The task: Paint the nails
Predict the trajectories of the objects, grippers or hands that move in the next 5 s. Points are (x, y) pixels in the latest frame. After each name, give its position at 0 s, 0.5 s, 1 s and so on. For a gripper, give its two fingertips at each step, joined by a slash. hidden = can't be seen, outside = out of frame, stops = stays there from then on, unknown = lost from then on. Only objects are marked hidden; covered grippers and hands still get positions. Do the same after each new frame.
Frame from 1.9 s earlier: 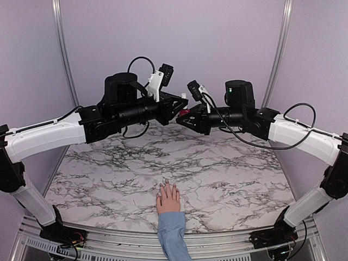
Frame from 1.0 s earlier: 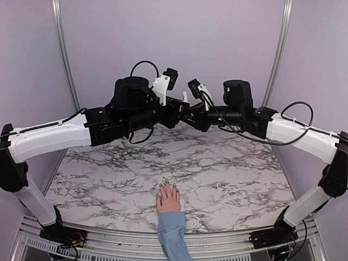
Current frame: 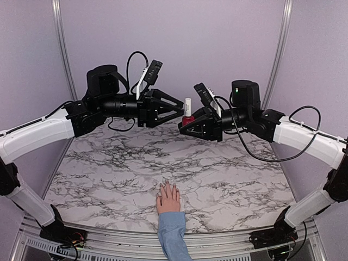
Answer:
red nail polish bottle: (188, 121) (185, 126) (184, 126) (183, 121) (182, 116) (183, 115) (183, 116) (183, 116) (183, 118) (184, 123) (184, 126)
white nail polish brush cap: (188, 107) (185, 112) (184, 112) (183, 108) (182, 103) (181, 103) (182, 103) (182, 104) (182, 105) (184, 109) (184, 112)
robot's left gripper: (182, 105)/(182, 112) (186, 109)/(185, 115) (186, 110)/(186, 112) (185, 105)/(186, 107) (183, 100)/(185, 102) (181, 101)/(184, 102) (178, 102)/(181, 103) (172, 99)/(184, 103) (168, 94)/(174, 101) (176, 105)/(176, 112) (182, 108)/(182, 114)
robot's right gripper: (181, 131)/(180, 127) (178, 137)/(176, 134) (177, 138)/(175, 134) (176, 130)/(175, 127) (176, 122)/(177, 120) (176, 122)/(179, 119) (174, 122)/(176, 120) (178, 119)/(180, 117) (176, 126)/(177, 123) (178, 133)/(176, 130) (178, 137)/(176, 134)

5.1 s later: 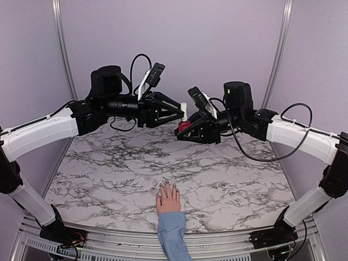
red nail polish bottle: (184, 126) (184, 127) (183, 122) (182, 116) (182, 114) (183, 114) (186, 112) (186, 118) (186, 122) stops
white nail polish brush cap: (184, 112) (184, 113) (182, 108) (181, 103) (181, 102) (181, 103) (185, 100) (185, 105) stops
robot's left gripper: (183, 109)/(182, 114) (184, 110)/(183, 112) (181, 106)/(182, 108) (179, 102)/(181, 103) (179, 101)/(182, 102) (179, 102)/(182, 102) (169, 95)/(181, 98) (167, 94)/(173, 101) (178, 104)/(178, 113) (183, 106)/(182, 113) (187, 108)/(187, 111)
robot's right gripper: (178, 137)/(176, 134) (178, 138)/(176, 135) (176, 131)/(176, 128) (176, 123)/(177, 121) (177, 120)/(179, 118) (178, 120)/(181, 118) (180, 118)/(182, 116) (177, 127)/(177, 124) (180, 133)/(178, 130) (180, 135)/(177, 132) (179, 135)/(177, 132)

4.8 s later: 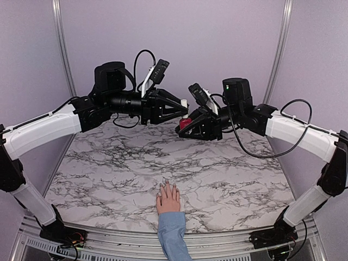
red nail polish bottle: (185, 123) (184, 117) (183, 113) (183, 111) (183, 110) (184, 110) (183, 115) (182, 120) stops
white nail polish brush cap: (184, 109) (183, 103) (182, 100) (181, 99) (181, 98) (182, 98) (181, 102) (180, 107) (180, 108) (180, 105) (179, 104)
robot's left gripper: (187, 107)/(186, 111) (187, 104)/(187, 106) (184, 97)/(186, 98) (182, 96)/(186, 97) (179, 98)/(182, 98) (168, 101)/(182, 105) (167, 92)/(175, 99) (180, 107)/(183, 111) (181, 107)/(183, 109) (181, 103)/(183, 105) (181, 103)/(182, 105)
robot's right gripper: (179, 135)/(177, 132) (178, 129)/(177, 126) (177, 118)/(178, 115) (178, 115)/(181, 113) (176, 116)/(180, 113) (179, 114)/(182, 111) (175, 125)/(176, 122) (176, 131)/(175, 127) stops

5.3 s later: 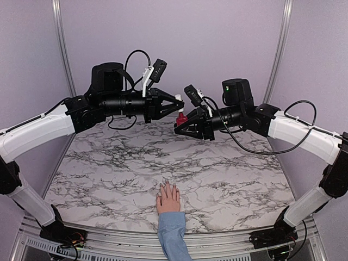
red nail polish bottle: (182, 120) (182, 120) (182, 121) (182, 123) (182, 124) (182, 124) (181, 125) (180, 128) (183, 128) (193, 126) (201, 126)
white nail polish brush cap: (179, 104) (179, 106) (179, 106) (178, 106) (177, 105) (176, 104) (176, 104) (175, 102) (171, 99) (163, 102) (162, 122)
robot's left gripper: (181, 102)/(182, 104) (180, 105)/(182, 107) (180, 105)/(181, 106) (178, 102)/(180, 104) (178, 102)/(179, 104) (177, 102)/(178, 104) (177, 100)/(179, 102) (177, 100)/(178, 102) (172, 97)/(174, 98) (162, 96)/(165, 96) (161, 118)/(164, 117)
robot's right gripper: (176, 131)/(176, 127) (176, 131)/(176, 128) (176, 131)/(176, 128) (176, 133)/(176, 130) (176, 134)/(176, 131) (176, 135)/(176, 131) (174, 138)/(174, 134) (174, 138)/(174, 135) (175, 139)/(175, 136) (188, 136)/(188, 133) (195, 136)/(196, 133)

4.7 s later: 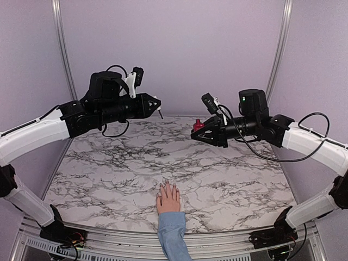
white nail polish brush cap: (157, 105) (167, 136) (167, 149) (165, 161) (166, 165) (165, 166) (165, 167) stops
robot's left gripper: (157, 103)/(160, 103) (165, 135)/(169, 134) (166, 149)/(169, 148) (163, 161)/(166, 161) (164, 165)/(167, 164) (163, 166)/(167, 166) (164, 167)/(167, 167) (164, 169)/(167, 169) stops

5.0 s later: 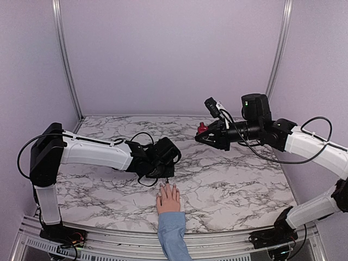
robot's left gripper: (165, 170)/(168, 170) (165, 170)/(168, 170) (165, 171)/(168, 170) (164, 171)/(168, 171) (164, 171)/(167, 171) (164, 170)/(167, 170) (164, 170)/(167, 170) (163, 170)/(166, 170) (163, 169)/(166, 169) (162, 167)/(165, 167) (162, 163)/(165, 163)

